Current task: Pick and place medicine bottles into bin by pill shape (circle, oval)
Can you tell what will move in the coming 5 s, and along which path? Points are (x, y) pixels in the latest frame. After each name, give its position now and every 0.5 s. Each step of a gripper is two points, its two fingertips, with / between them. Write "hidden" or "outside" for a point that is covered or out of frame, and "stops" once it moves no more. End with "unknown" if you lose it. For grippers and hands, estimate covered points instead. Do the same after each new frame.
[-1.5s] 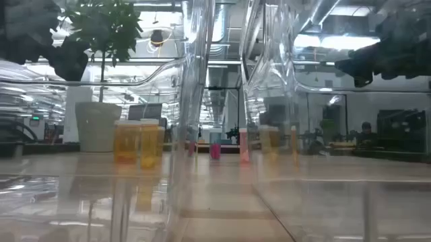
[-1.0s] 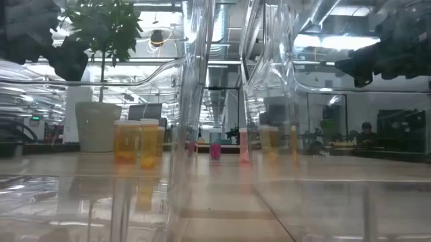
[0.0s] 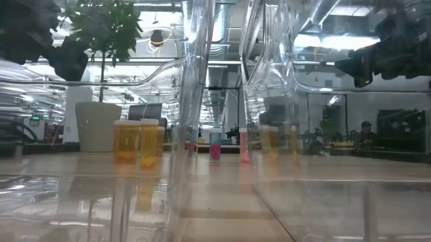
robot's left gripper: (86, 44)/(51, 16) (88, 44)/(55, 18) (91, 46)/(60, 19) (107, 28)/(89, 1) (110, 5)/outside (144, 12)/outside (190, 65)/(186, 52) (180, 107)/(170, 99) (170, 115)/(156, 108) (168, 121)/(152, 116) (166, 120)/(150, 115)
robot's right gripper: (348, 74)/(334, 83) (348, 74)/(334, 83) (348, 73)/(334, 84) (348, 63)/(334, 77) (347, 64)/(334, 80) (347, 65)/(334, 80) (347, 65)/(334, 80) (347, 71)/(334, 85) stops

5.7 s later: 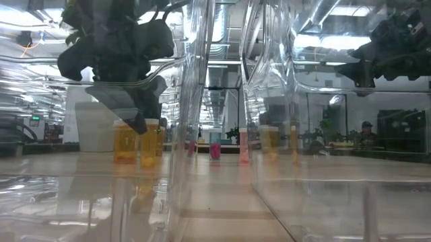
amber bottle with yellow pills: (149, 143) (156, 109) (164, 75) (172, 41) hidden hidden hidden hidden hidden hidden hidden
clear plastic bin: (94, 128) (94, 128) (94, 128) (94, 128) (94, 128) (94, 128) (94, 128) (109, 128) (113, 128) (110, 128) (105, 128)
robot's left gripper: (164, 134)/(147, 134) (161, 135)/(154, 135) (164, 124)/(158, 123) (187, 34)/(181, 27) outside (70, 21)/outside outside outside outside outside outside

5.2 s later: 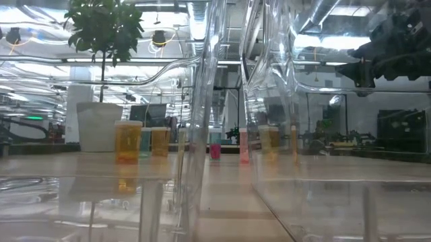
amber bottle with orange pills: (127, 142) (127, 142) (127, 142) (127, 142) (127, 142) (127, 142) (127, 142) (128, 142) (151, 111) hidden hidden
robot's left gripper: outside outside (57, 7)/outside (132, 20)/(130, 12) (136, 92)/(131, 87) (138, 123)/(128, 128) (136, 129)/(126, 136) (137, 130)/(131, 134) (153, 112)/(149, 113) outside outside

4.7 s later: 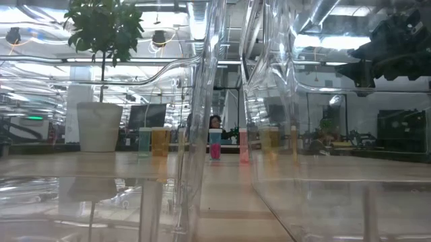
amber bottle with orange pills: hidden hidden (425, 24) (424, 51) (424, 85) (422, 119) (420, 140) stops
robot's left gripper: outside outside outside outside outside outside outside outside outside (215, 70)/(214, 67) (222, 96)/(222, 95)

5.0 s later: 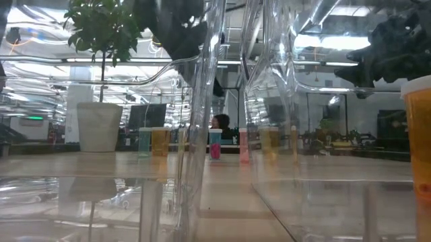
blue bottle with pink pills: (215, 144) (215, 144) (215, 144) (215, 144) (215, 144) (217, 144) (221, 136) (238, 102) hidden hidden (424, 57)
robot's left gripper: (222, 96)/(222, 95) (226, 114)/(224, 116) (221, 133)/(218, 135) (217, 135)/(214, 139) (214, 136)/(213, 139) (216, 135)/(215, 138) (219, 132)/(219, 134) (246, 75)/(248, 73) outside outside outside

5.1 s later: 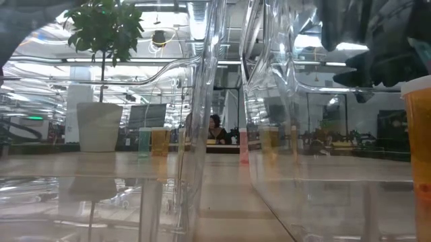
amber bottle with orange pills: (420, 139) (418, 139) (412, 138) (411, 138) (409, 138) (409, 138) (409, 138) (405, 138) (402, 140) stops
blue bottle with pink pills: (424, 57) hidden hidden hidden (421, 145) (421, 145) (421, 145) (417, 144) (410, 144) stops
robot's left gripper: outside outside (423, 107)/outside (420, 109)/(429, 110) (418, 111)/(427, 111) (417, 111)/(425, 112) (414, 111)/(424, 113) (408, 110)/(422, 114) (403, 85)/(419, 85) (329, 1)/outside (239, 37)/(238, 31)

